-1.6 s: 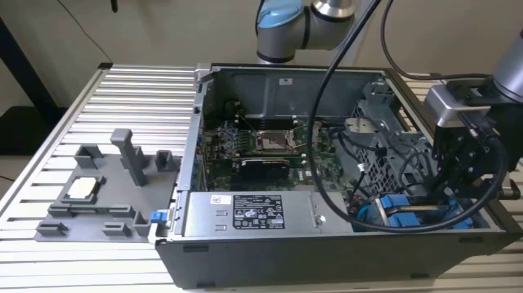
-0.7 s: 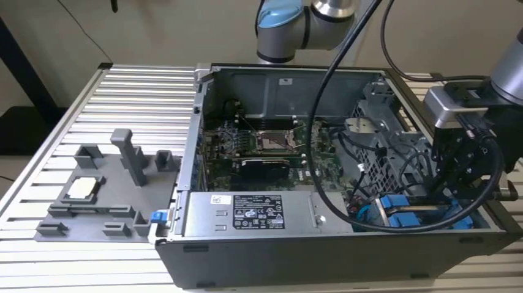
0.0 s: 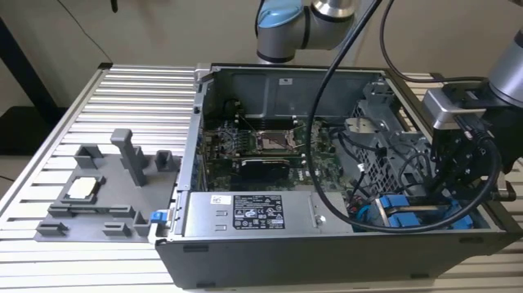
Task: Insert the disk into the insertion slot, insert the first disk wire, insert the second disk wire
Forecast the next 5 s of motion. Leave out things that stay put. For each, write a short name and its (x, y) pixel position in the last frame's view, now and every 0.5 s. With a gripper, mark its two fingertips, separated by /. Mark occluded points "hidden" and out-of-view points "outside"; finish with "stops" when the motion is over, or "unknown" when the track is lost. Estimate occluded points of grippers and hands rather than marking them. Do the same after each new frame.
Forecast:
gripper: (433, 193)/(436, 199) (433, 194)/(436, 199) (433, 192)/(437, 198) (433, 192)/(437, 198) (433, 190)/(438, 200) (432, 190)/(438, 200) (434, 185)/(443, 199) (441, 177)/(450, 191) (450, 167)/(460, 182) (451, 166)/(461, 180) (449, 162)/(459, 177)

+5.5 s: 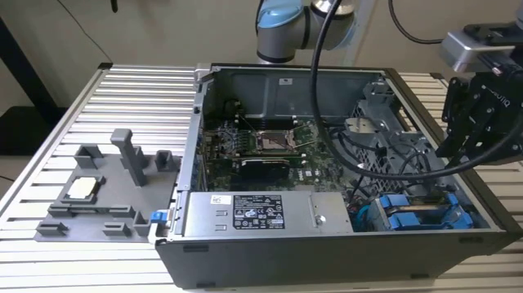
gripper: (443, 155)/(452, 168) (437, 147)/(446, 159) (432, 141)/(440, 153) (423, 141)/(430, 153) (409, 141)/(416, 153) (397, 141)/(403, 154) (394, 144)/(401, 156) (388, 144)/(395, 155) (385, 144)/(392, 155) (380, 145)/(387, 156) (377, 146)/(383, 157)

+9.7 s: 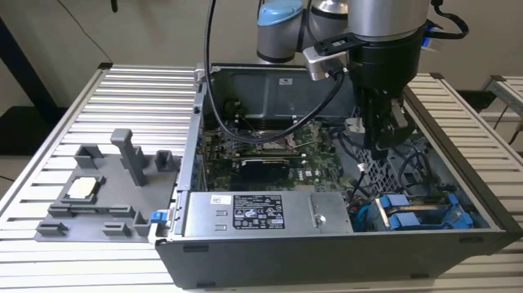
black disk wire with white tag: (355, 156) (358, 156) (359, 155) (359, 155) (359, 155) (359, 155) (360, 156) (361, 157) (366, 160) (371, 162) (375, 164)
gripper: (372, 146)/(379, 157) (374, 149)/(377, 154) (375, 150)/(377, 153) (375, 150)/(377, 153) (375, 150)/(376, 153) (375, 150)/(377, 153) (375, 150)/(377, 153) (379, 158)/(381, 161) (387, 171)/(389, 174) (393, 181)/(395, 184) (399, 186)/(402, 190)

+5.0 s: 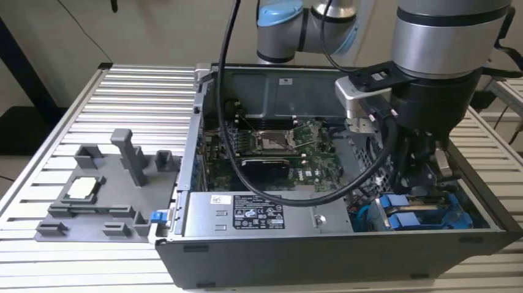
black disk wire with white tag: (375, 164) (379, 165) (382, 165) (385, 166) (386, 167) (388, 167) (389, 167) stops
gripper: (399, 186)/(402, 190) (406, 187)/(408, 190) (412, 188)/(415, 191) (410, 183)/(412, 186) (410, 184)/(412, 188) (414, 188)/(416, 192) (413, 186)/(416, 189) (414, 185)/(416, 189) (417, 186)/(419, 190) stops

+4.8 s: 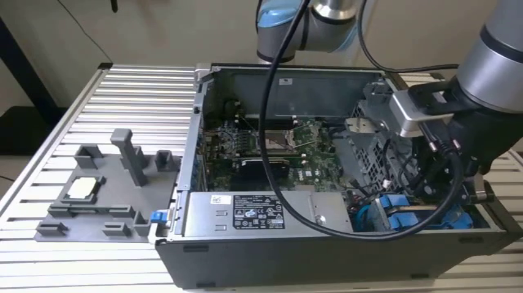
gripper: (419, 188)/(421, 192) (417, 185)/(419, 189) (419, 186)/(421, 190) (420, 188)/(422, 192) (420, 189)/(422, 193) (419, 190)/(421, 194) (419, 191)/(421, 195) (419, 192)/(421, 196) (419, 192)/(421, 197) (421, 188)/(425, 197) (427, 180)/(432, 189)

